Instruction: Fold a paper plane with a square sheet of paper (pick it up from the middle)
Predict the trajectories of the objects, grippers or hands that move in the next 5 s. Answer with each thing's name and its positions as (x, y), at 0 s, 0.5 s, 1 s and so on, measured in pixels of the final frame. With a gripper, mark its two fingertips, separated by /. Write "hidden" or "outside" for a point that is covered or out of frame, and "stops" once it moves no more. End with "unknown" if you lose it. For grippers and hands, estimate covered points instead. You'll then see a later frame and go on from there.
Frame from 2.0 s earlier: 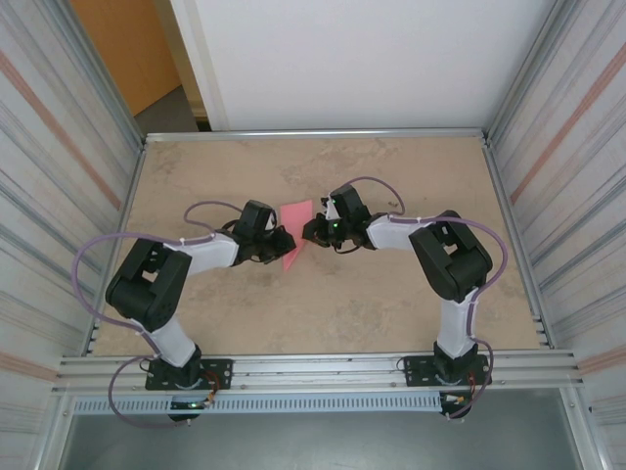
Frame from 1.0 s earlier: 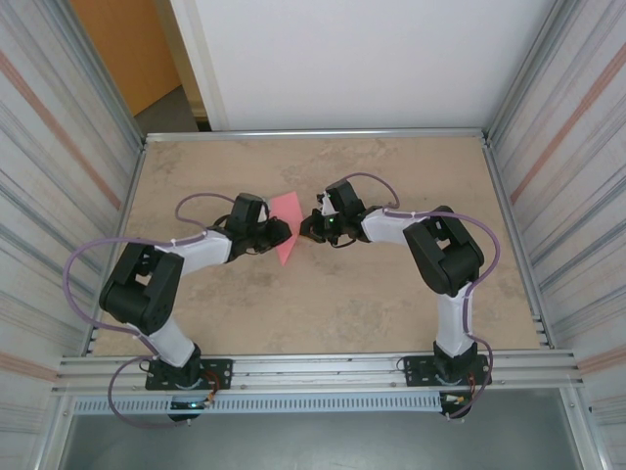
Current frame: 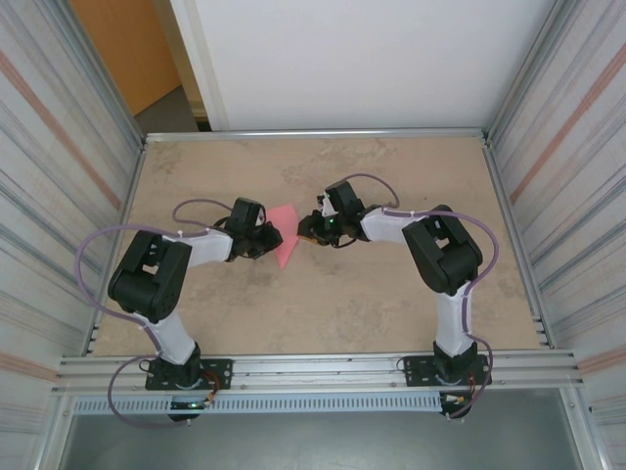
pink folded paper: (283, 231) (305, 245) (317, 255) (322, 257) (325, 258) stops
robot's left gripper: (278, 242)/(280, 240) (292, 252)/(294, 252) (313, 269)/(314, 269) (311, 269)/(313, 269) (307, 261)/(312, 260) (316, 268)/(319, 266) (319, 265)/(320, 265) (312, 267)/(313, 266) stops
robot's right gripper: (298, 233)/(304, 236) (327, 223)/(337, 228) (327, 227)/(333, 229) (314, 231)/(319, 233) (333, 237)/(339, 240) (338, 237)/(344, 240) (339, 237)/(344, 240) (337, 235)/(345, 240) (346, 233)/(358, 244) (338, 257)/(348, 266) (335, 261)/(343, 268)

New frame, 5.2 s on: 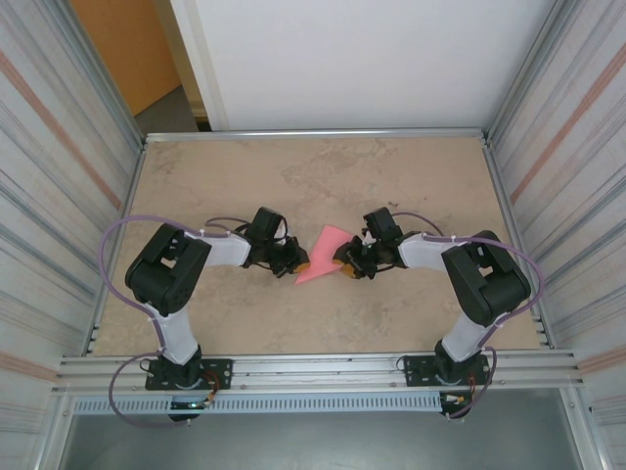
robot's left gripper: (309, 265)/(310, 264) (309, 265)/(310, 264) (309, 264)/(311, 262) (313, 259)/(322, 259) (315, 262)/(324, 270) (319, 258)/(326, 267) (318, 258)/(322, 263) (323, 267)/(324, 268) (317, 266)/(318, 266) stops
robot's right gripper: (334, 261)/(341, 268) (332, 257)/(337, 263) (333, 259)/(334, 259) (334, 255)/(334, 255) (332, 251)/(332, 251) (331, 251)/(331, 251) (329, 249)/(331, 251) (344, 233)/(355, 246) (351, 237)/(366, 248) (332, 249)/(352, 255) (325, 251)/(345, 254)

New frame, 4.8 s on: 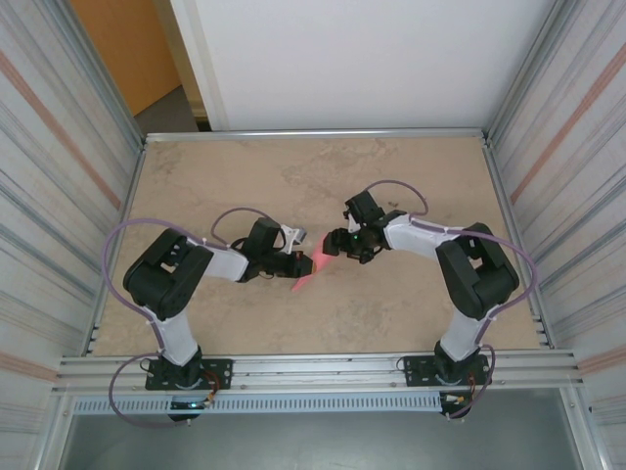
robot's left gripper: (315, 269)/(315, 269) (315, 269)/(315, 269) (314, 269)/(316, 269) (308, 266)/(312, 266) (301, 272)/(305, 271) (314, 268)/(316, 268) (314, 272)/(315, 272) (312, 272)/(313, 272) (312, 274)/(313, 274) stops

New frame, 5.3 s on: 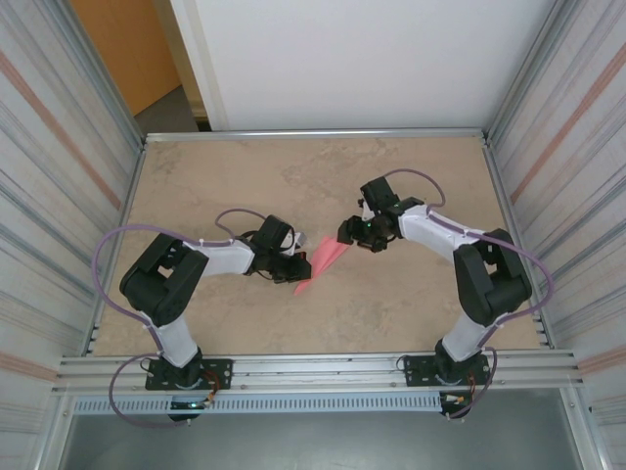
robot's left gripper: (311, 277)/(312, 277) (311, 277)/(311, 277) (312, 277)/(312, 277) (314, 276)/(315, 276) (312, 280)/(312, 280) (304, 289)/(304, 289) (298, 290)/(298, 290) (310, 279)/(310, 279) (306, 282)/(307, 282) (307, 281)/(307, 281) (304, 261)/(311, 260)
robot's right gripper: (341, 240)/(358, 245) (318, 255)/(321, 256) (320, 260)/(321, 261) (320, 261)/(320, 261) (319, 260)/(319, 260) (319, 260)/(319, 260) (319, 260)/(319, 260) (318, 260)/(318, 260) (318, 259)/(318, 259) (338, 239)/(339, 239) (349, 223)/(361, 226)

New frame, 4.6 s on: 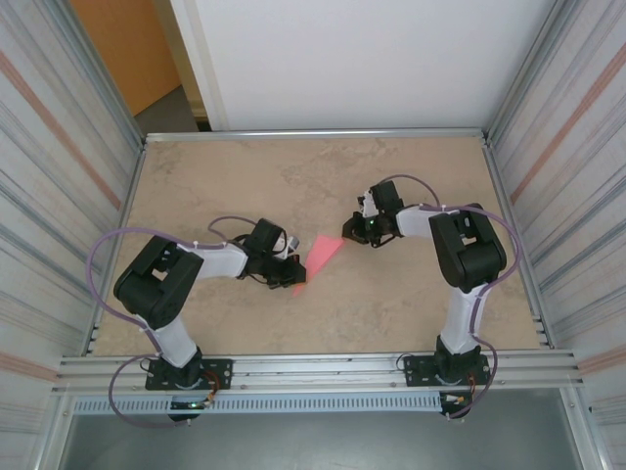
pink folded paper: (318, 258) (319, 258) (319, 258) (319, 258) (317, 255) (293, 241) (293, 242) (301, 247) (309, 253) stops
robot's left gripper: (307, 282)/(307, 282) (296, 252)/(306, 250) (249, 259)/(273, 251) (247, 263)/(272, 256) (240, 254)/(263, 244) (241, 256)/(259, 241) (255, 264)/(272, 252) (284, 263)/(297, 257) (298, 256)/(298, 256) (287, 246)/(287, 246) (284, 256)/(285, 256)
robot's right gripper: (343, 234)/(345, 235) (344, 222)/(360, 226) (320, 247)/(343, 253) (319, 260)/(335, 265) (330, 258)/(330, 258) (301, 233)/(301, 233) (320, 252)/(320, 252) (325, 252)/(325, 252) (325, 253)/(325, 253) (329, 243)/(329, 243) (328, 249)/(328, 249)

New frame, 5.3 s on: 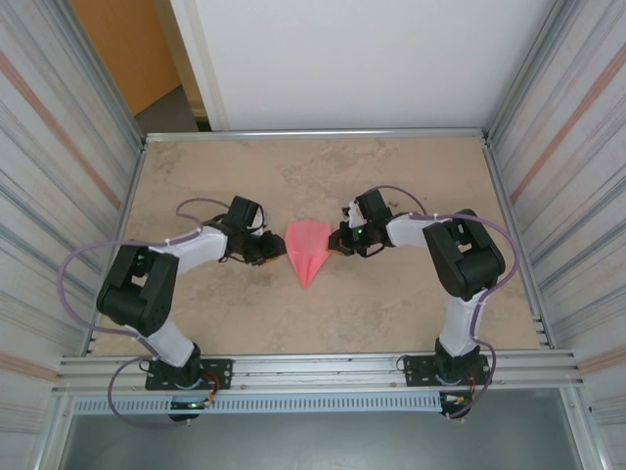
pink folded paper: (308, 247) (308, 247) (308, 248) (308, 248) (307, 248) (307, 249) (304, 246) (305, 215) stops
robot's left gripper: (278, 256)/(285, 252) (291, 264)/(302, 261) (301, 262)/(312, 260) (303, 265)/(314, 264) (300, 265)/(313, 264) (301, 266)/(311, 265) (300, 260)/(302, 260) (301, 224)/(302, 224) (296, 219)/(302, 220) stops
robot's right gripper: (327, 247)/(327, 247) (324, 247)/(324, 247) (324, 247)/(324, 247) (324, 247)/(324, 247) (321, 247)/(322, 247) (320, 247)/(322, 248) (333, 234)/(345, 238) (352, 224)/(368, 229) (359, 222)/(374, 227) stops

